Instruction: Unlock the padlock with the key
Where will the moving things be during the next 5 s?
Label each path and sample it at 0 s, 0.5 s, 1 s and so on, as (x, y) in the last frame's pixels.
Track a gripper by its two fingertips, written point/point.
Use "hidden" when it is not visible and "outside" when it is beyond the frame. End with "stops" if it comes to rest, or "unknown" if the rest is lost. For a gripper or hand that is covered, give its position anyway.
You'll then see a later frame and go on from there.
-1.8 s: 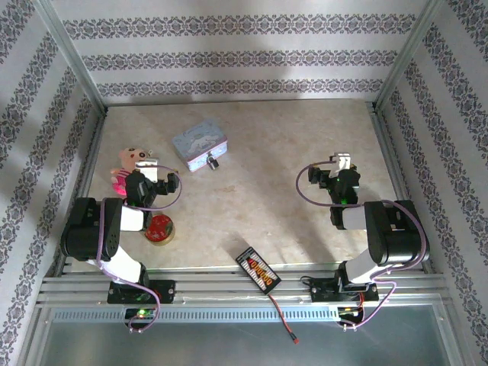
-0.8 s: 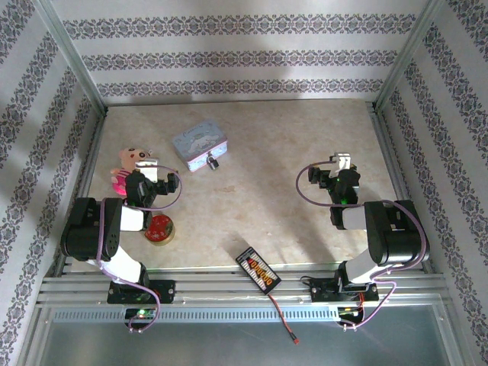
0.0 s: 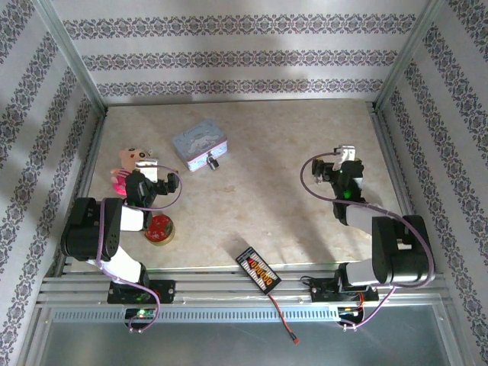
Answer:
small silver key: (317, 179) (317, 179) (317, 179) (317, 179) hidden hidden (282, 168) (272, 162) (260, 156) (249, 149) hidden
robot's left gripper: (148, 169)/(173, 171) (134, 163)/(161, 161) (138, 168)/(161, 159) (149, 170)/(169, 160) (149, 170)/(169, 160) (150, 170)/(169, 160) (169, 159)/(187, 149) (213, 161)/(228, 166) (240, 163)/(249, 174) (247, 153)/(256, 164) (249, 149)/(255, 156)
robot's right gripper: (320, 158)/(346, 159) (328, 156)/(348, 161) (326, 172)/(339, 178) (320, 176)/(329, 181) (318, 181)/(323, 183) (316, 179)/(316, 179) (290, 165)/(290, 165) (269, 149)/(269, 149) (254, 144)/(254, 144) (250, 144)/(250, 144) (247, 144)/(247, 144)

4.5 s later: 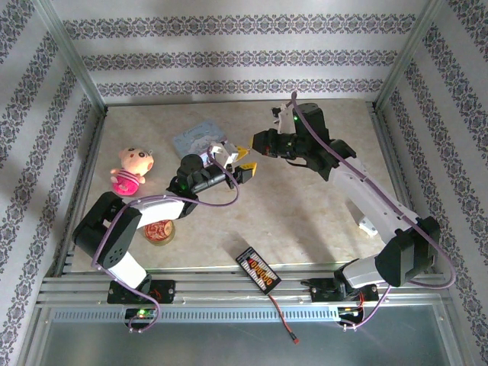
robot's left gripper: (247, 153)/(256, 164) (249, 149)/(255, 156) (252, 152)/(252, 153) (247, 165)/(247, 165) (243, 183)/(243, 183) (244, 186)/(244, 186) (243, 186)/(243, 186) (236, 179)/(239, 191) (230, 154)/(238, 158) (236, 146)/(241, 148) (240, 146)/(244, 147)
robot's right gripper: (250, 144)/(250, 144) (247, 144)/(247, 144) (246, 145)/(246, 145) (251, 152)/(255, 151) (245, 174)/(248, 169) (239, 179)/(242, 175) (240, 179)/(241, 178) (248, 174)/(248, 174) (258, 151)/(258, 151) (253, 142)/(253, 142) (249, 142)/(249, 142)

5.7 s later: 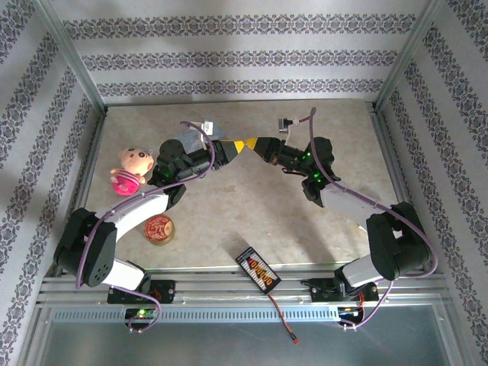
small silver key: (246, 144) (244, 143) (243, 157) (243, 168) hidden hidden hidden (252, 166) (258, 172) (261, 174) (262, 173)
robot's left gripper: (241, 143)/(243, 144) (242, 142)/(242, 142) (241, 150)/(241, 150) (241, 167)/(241, 167) (241, 171)/(241, 171) (242, 171)/(242, 171) (238, 161)/(241, 167) (212, 145)/(231, 146) (206, 168)/(226, 159) (202, 172)/(224, 164) (202, 166)/(219, 161)
robot's right gripper: (247, 142)/(247, 142) (246, 142)/(246, 142) (258, 143)/(259, 144) (249, 169)/(251, 165) (245, 171)/(246, 168) (244, 173)/(244, 171) (244, 172)/(244, 172) (253, 167)/(253, 167) (263, 173)/(263, 173) (266, 175)/(266, 175) (267, 174)/(267, 174)

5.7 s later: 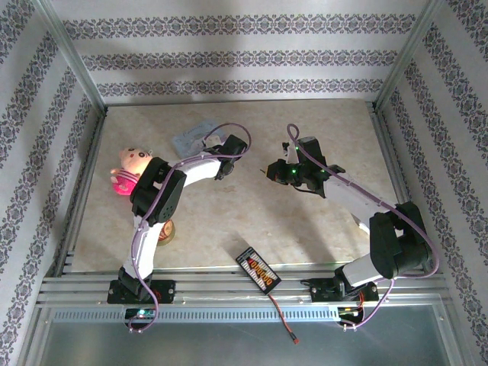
small silver key: (264, 172) (264, 172) (273, 192) (268, 201) (266, 203) (265, 202) (264, 201) (263, 200) (262, 199) (260, 197) (257, 194)
light blue tin box: (200, 146) (199, 144) (204, 148) (223, 163) (223, 163) (223, 163) (222, 162) (222, 162) (223, 162) (225, 163) (227, 165)
robot's left gripper: (207, 164)/(219, 160) (210, 164)/(216, 162) (214, 168)/(220, 166) (230, 187)/(236, 185) (225, 187)/(234, 184) (223, 184)/(234, 181) (225, 182)/(234, 180) (226, 184)/(234, 182) (228, 183)/(235, 182) (238, 187)/(244, 184) (240, 188)/(246, 184)
robot's right gripper: (267, 174)/(267, 174) (266, 174)/(266, 174) (274, 193)/(274, 193) (271, 203)/(271, 203) (267, 205)/(267, 205) (266, 203)/(266, 203) (265, 202)/(265, 202) (265, 202)/(265, 202) (264, 201)/(264, 201) (257, 201)/(257, 201) (255, 198)/(255, 198)

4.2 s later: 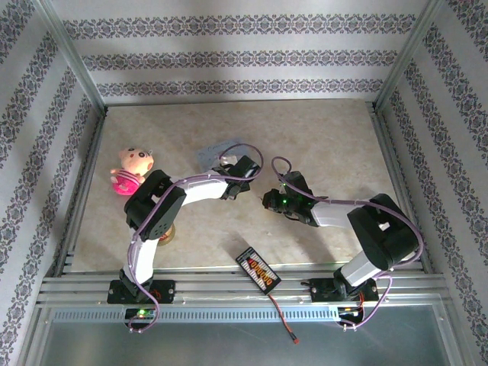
small silver key: (262, 199) (259, 196) (256, 193) (253, 191) (252, 192) (254, 197) (256, 200) (254, 197) (252, 194) stops
robot's left gripper: (230, 185)/(238, 183) (239, 187)/(246, 184) (241, 188)/(247, 184) (243, 188)/(249, 183) stops
robot's right gripper: (264, 201)/(264, 201) (254, 200)/(254, 200) (256, 197)/(256, 197) (255, 193)/(255, 193) (254, 194)/(254, 194) (255, 194)/(255, 194) (258, 196)/(258, 196) (256, 196)/(256, 196) (254, 194)/(254, 194) stops

